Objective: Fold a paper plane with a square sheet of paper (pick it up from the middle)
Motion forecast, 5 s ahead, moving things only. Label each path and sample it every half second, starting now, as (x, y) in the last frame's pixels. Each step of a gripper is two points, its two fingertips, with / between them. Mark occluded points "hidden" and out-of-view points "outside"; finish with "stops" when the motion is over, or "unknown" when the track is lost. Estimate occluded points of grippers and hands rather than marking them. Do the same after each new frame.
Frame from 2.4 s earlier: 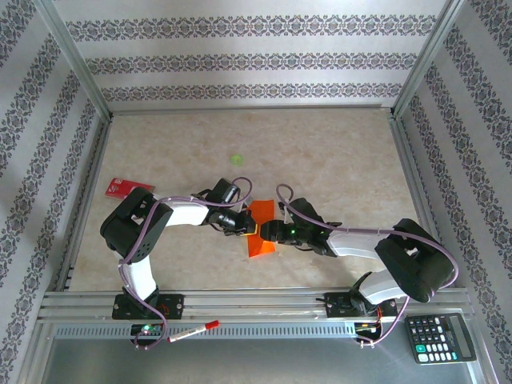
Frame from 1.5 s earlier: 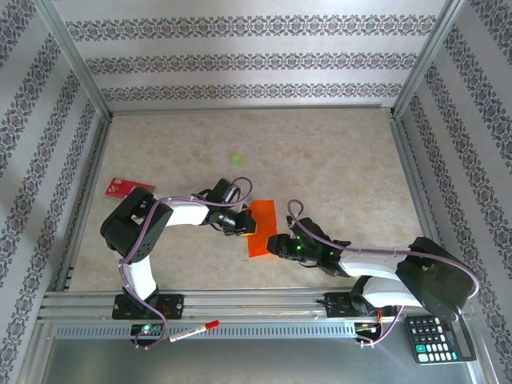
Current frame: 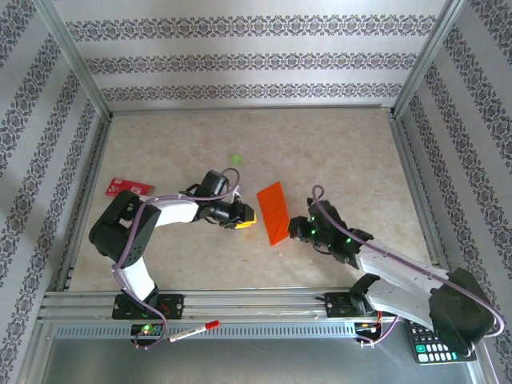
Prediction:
orange folded paper: (274, 213) (270, 220) (266, 228) (262, 234) stops
robot's left gripper: (252, 223)/(256, 221) (231, 203)/(236, 200) (233, 203)/(236, 200) (259, 210)/(260, 209) (258, 218)/(259, 218) stops
robot's right gripper: (289, 226)/(289, 226) (285, 219)/(285, 219) (263, 243)/(263, 243) (252, 249)/(252, 249) (250, 250)/(250, 250) (249, 252)/(251, 251) (251, 255)/(253, 255) (250, 254)/(253, 253) (256, 246)/(257, 246) (261, 242)/(262, 242) (263, 240)/(264, 240)

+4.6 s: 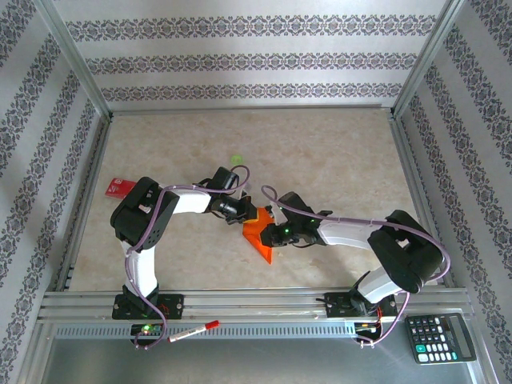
orange folded paper: (259, 232) (259, 232) (259, 232) (259, 232) (258, 232) (258, 232) (255, 228) (249, 215) (247, 210) stops
robot's left gripper: (257, 219)/(257, 219) (257, 219)/(257, 219) (257, 219)/(257, 219) (257, 219)/(257, 219) (257, 219)/(257, 219) (256, 219)/(257, 219) (245, 205)/(248, 205) (240, 224)/(241, 223) (252, 227)/(252, 227) (254, 232)/(254, 232) (255, 233)/(255, 233)
robot's right gripper: (261, 241)/(262, 241) (263, 242)/(264, 242) (264, 240)/(265, 240) (265, 241)/(266, 241) (264, 241)/(265, 241) (265, 241)/(265, 241) (263, 239)/(263, 239) (253, 223)/(253, 223) (252, 218)/(252, 218) stops

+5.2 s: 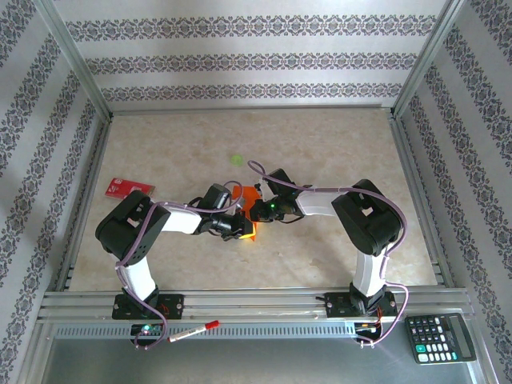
robot's left gripper: (255, 234)/(255, 234) (256, 237)/(256, 237) (256, 245)/(258, 244) (251, 233)/(252, 233) (252, 232)/(252, 232) (251, 233)/(252, 232) (252, 237)/(253, 237) (253, 237)/(254, 236) (253, 237)/(254, 237) (254, 233)/(255, 233) (253, 234)/(255, 232)

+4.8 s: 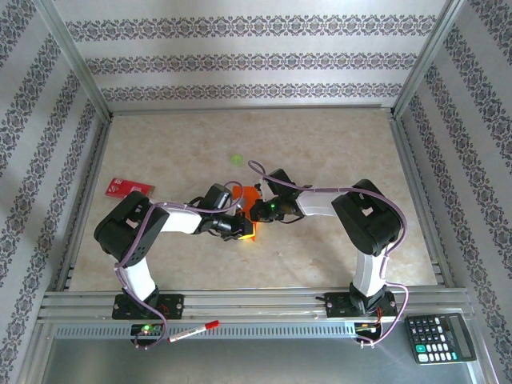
robot's left gripper: (254, 234)/(255, 234) (244, 223)/(247, 222) (245, 213)/(247, 211) (240, 218)/(243, 217) stops
robot's right gripper: (252, 218)/(252, 218) (252, 218)/(252, 218) (252, 218)/(252, 218) (252, 218)/(252, 218) (252, 218)/(252, 218) (259, 214)/(262, 214) (241, 232)/(242, 232) (246, 232)/(247, 232) (250, 233)/(250, 233) (253, 237)/(253, 237) (262, 244)/(262, 244)

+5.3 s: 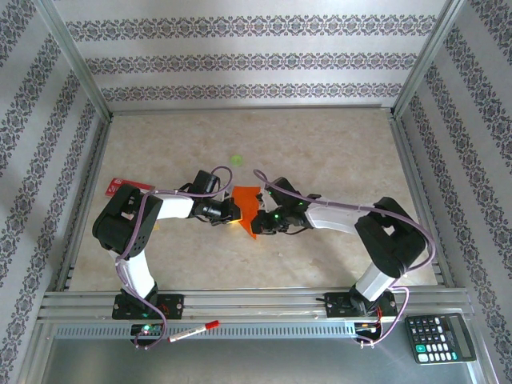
robot's left gripper: (241, 219)/(241, 219) (241, 219)/(241, 219) (241, 218)/(243, 217) (240, 222)/(240, 222) (245, 227)/(245, 227) (246, 225)/(246, 225) (247, 223)/(247, 223) (246, 215)/(246, 215) (241, 208)/(241, 208) (250, 214)/(250, 214) (242, 207)/(242, 207)

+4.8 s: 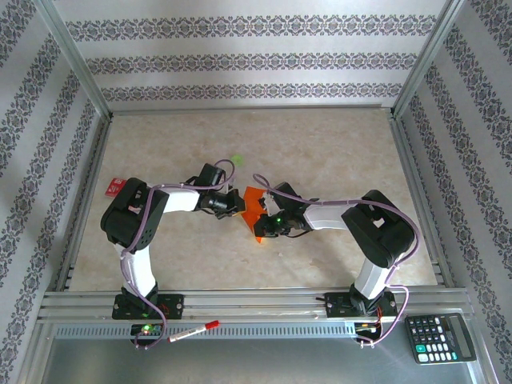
orange folded paper: (255, 211) (256, 213) (258, 214) (258, 217) stops
robot's left gripper: (245, 210)/(245, 210) (238, 205)/(239, 204) (253, 219)/(253, 219) (240, 204)/(241, 203) (228, 213)/(238, 206) (234, 217)/(243, 211) (240, 223)/(251, 218) (238, 224)/(248, 220) (238, 225)/(248, 220) (241, 224)/(249, 220) (242, 223)/(249, 220)
robot's right gripper: (255, 235)/(255, 235) (257, 236)/(257, 236) (258, 238)/(258, 238) (259, 240)/(259, 240) (260, 230)/(262, 230) (269, 230)/(269, 230) (269, 229)/(269, 229) (268, 224)/(272, 224) (270, 229)/(271, 229) stops

